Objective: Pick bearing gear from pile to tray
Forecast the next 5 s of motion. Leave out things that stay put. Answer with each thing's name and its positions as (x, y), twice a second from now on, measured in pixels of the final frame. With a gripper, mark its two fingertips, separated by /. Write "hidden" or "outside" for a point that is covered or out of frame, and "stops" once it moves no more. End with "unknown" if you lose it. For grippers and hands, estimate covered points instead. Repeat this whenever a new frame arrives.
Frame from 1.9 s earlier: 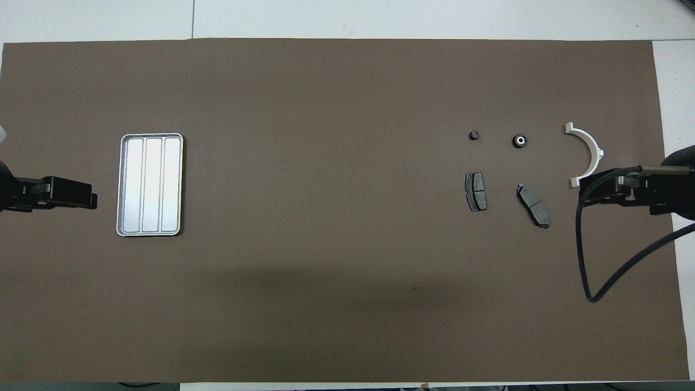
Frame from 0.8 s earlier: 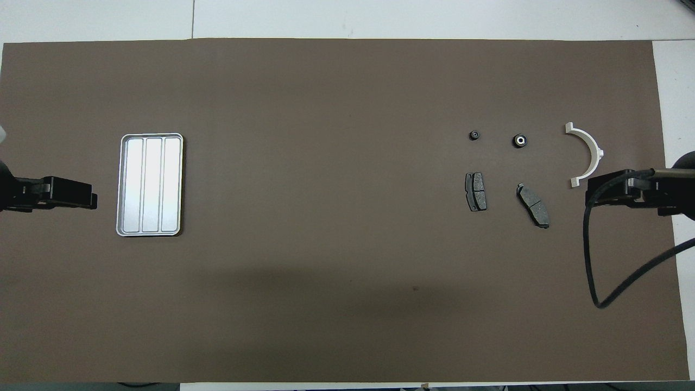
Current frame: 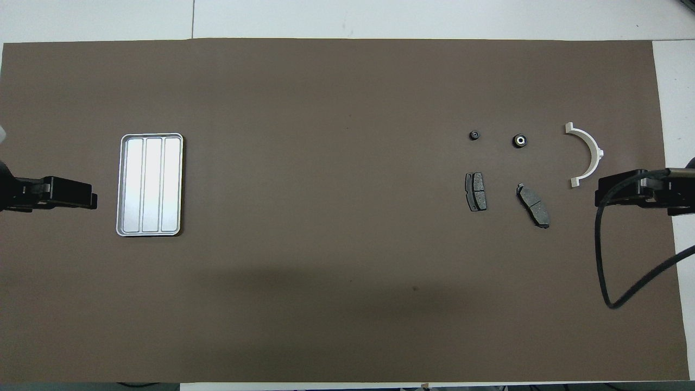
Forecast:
robot's right gripper: (669, 207)/(600, 199) (669, 210)/(601, 202) (656, 206)/(591, 200) (573, 171)/(524, 166) (514, 150)/(477, 145) (507, 137)/(473, 130) (494, 136)/(462, 126) (489, 137)/(465, 127) (484, 136)/(467, 128) (478, 134)/(469, 130) (484, 138)/(474, 134)

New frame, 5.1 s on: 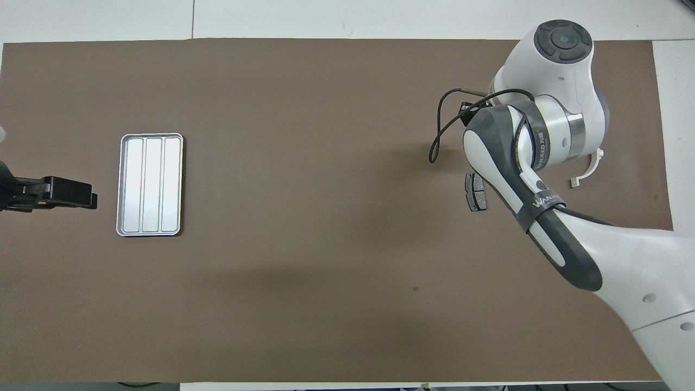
robot's left gripper: (89, 200)/(28, 204) (89, 200)/(28, 204) (89, 200)/(28, 204) (89, 204)/(28, 209) (93, 207)/(31, 212) (111, 196)/(52, 205) (248, 170)/(200, 184) (309, 174)/(270, 189) (321, 182)/(286, 195) (321, 192)/(286, 205) (322, 191)/(290, 203)
robot's right gripper: (485, 135)/(474, 132) (422, 143)/(411, 138) (352, 167)/(343, 159) (313, 197)/(305, 191) (314, 197)/(306, 191) (352, 182)/(324, 156) (475, 134)/(432, 121) (552, 131)/(510, 121) (551, 138)/(513, 126) (543, 150)/(508, 136) (534, 150)/(511, 141)

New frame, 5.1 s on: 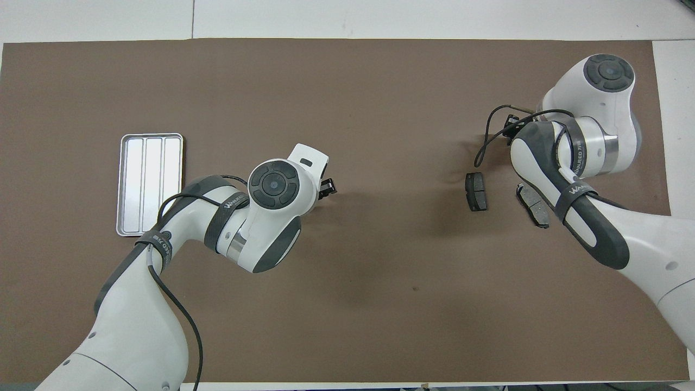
small black bearing gear: hidden hidden hidden hidden (120, 173) (137, 189) (142, 195) (146, 201) (147, 201) (147, 201) hidden
robot's left gripper: (322, 190)/(290, 202) (317, 191)/(291, 200) (306, 179)/(297, 183) (190, 144)/(178, 146) (119, 175)/(109, 175) (137, 188)/(127, 188) (146, 196)/(137, 196) (150, 196)/(139, 196) (136, 169)/(97, 170) (241, 167)/(198, 177) (326, 192)/(286, 204)
robot's right gripper: (533, 150)/(511, 141) (529, 146)/(516, 141) (534, 144)/(520, 139) (521, 144)/(505, 140) (387, 182)/(373, 171) (318, 209)/(307, 198) (311, 209)/(301, 200) (316, 208)/(307, 198) (346, 191)/(321, 161) (415, 152)/(380, 126) (503, 123)/(458, 118)

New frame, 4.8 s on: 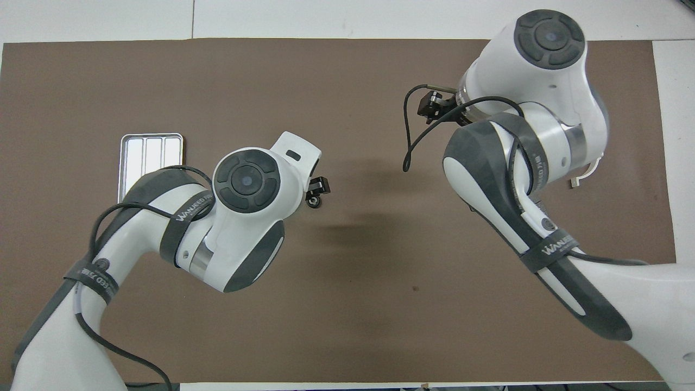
larger black bearing gear with silver centre: (314, 201) hidden hidden hidden hidden (115, 156) (133, 161) (146, 164) stops
robot's left gripper: (310, 188)/(268, 200) (332, 193)/(295, 204) (328, 194)/(292, 205) (324, 197)/(295, 206) (308, 190)/(294, 194) (155, 155)/(138, 156) (128, 161)/(113, 161) (147, 162)/(134, 162) (152, 167)/(139, 167) (156, 162)/(122, 163) (73, 115)/(19, 126)
robot's right gripper: (474, 132)/(431, 120) (533, 119)/(487, 118) (573, 119)/(524, 122) (631, 148)/(576, 152) (670, 184)/(606, 189) (664, 183)/(601, 187) (657, 183)/(596, 187) stops

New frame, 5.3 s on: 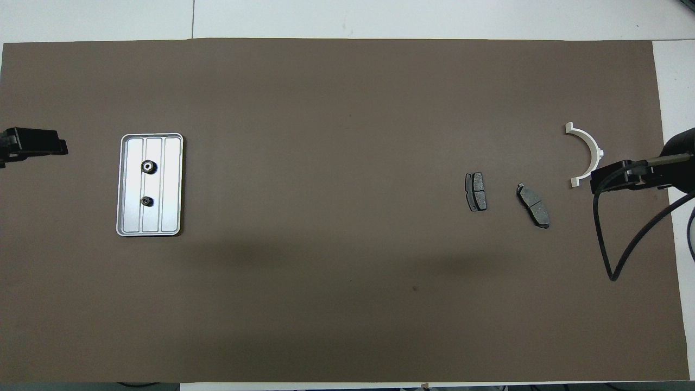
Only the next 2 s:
robot's left gripper: (58, 150)/outside (76, 177)/(16, 188) (72, 184)/(14, 195) (84, 184)/(25, 193) (80, 188)/(20, 198)

